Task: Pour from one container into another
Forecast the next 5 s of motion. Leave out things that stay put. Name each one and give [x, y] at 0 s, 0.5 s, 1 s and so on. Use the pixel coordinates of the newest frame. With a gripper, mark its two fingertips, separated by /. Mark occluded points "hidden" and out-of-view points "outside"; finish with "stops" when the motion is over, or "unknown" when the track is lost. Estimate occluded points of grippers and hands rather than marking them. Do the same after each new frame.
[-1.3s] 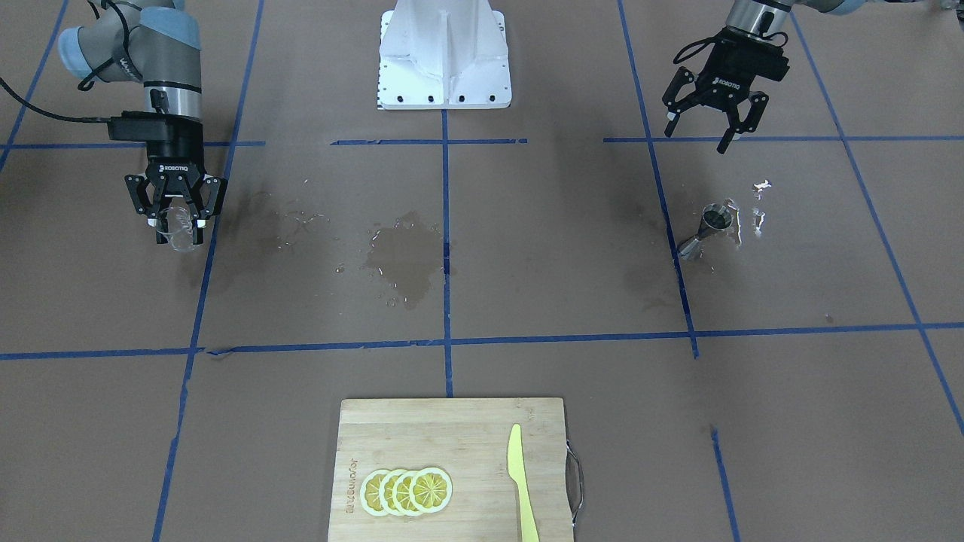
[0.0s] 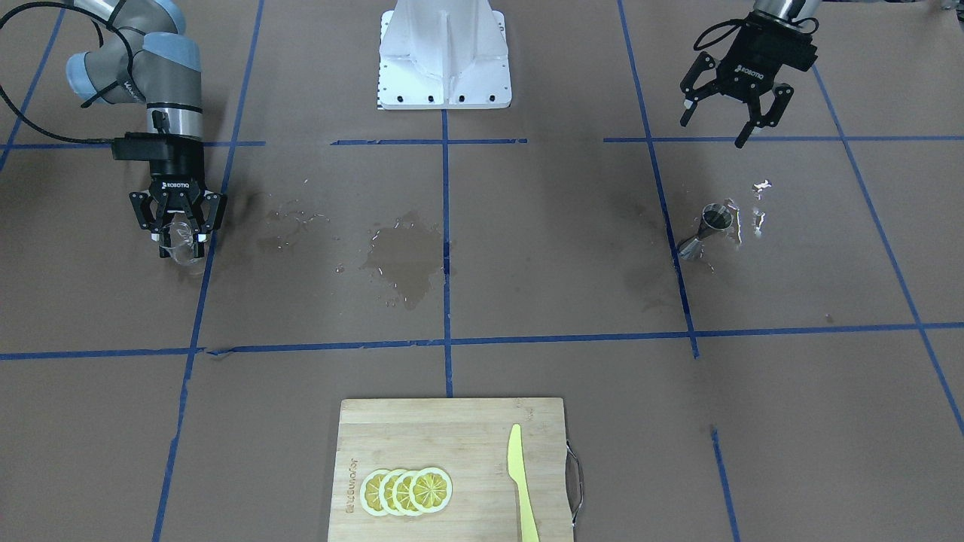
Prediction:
robot's left gripper: [734, 147]/[684, 127] [737, 144]/[687, 124] [737, 142]/[687, 120] [733, 138]/[684, 115] [734, 125]/[686, 98] [723, 110]/[677, 82] [736, 106]/[682, 82] [833, 145]/[759, 125] outside/[876, 183] outside/[958, 214] outside
robot's right gripper: [199, 259]/[170, 259] [202, 258]/[168, 258] [215, 252]/[161, 251] [206, 250]/[152, 249] [212, 221]/[157, 224] [202, 184]/[148, 190] [207, 156]/[154, 163] [208, 133]/[151, 137] [196, 134]/[134, 136] [154, 157]/[81, 162] [43, 193]/outside

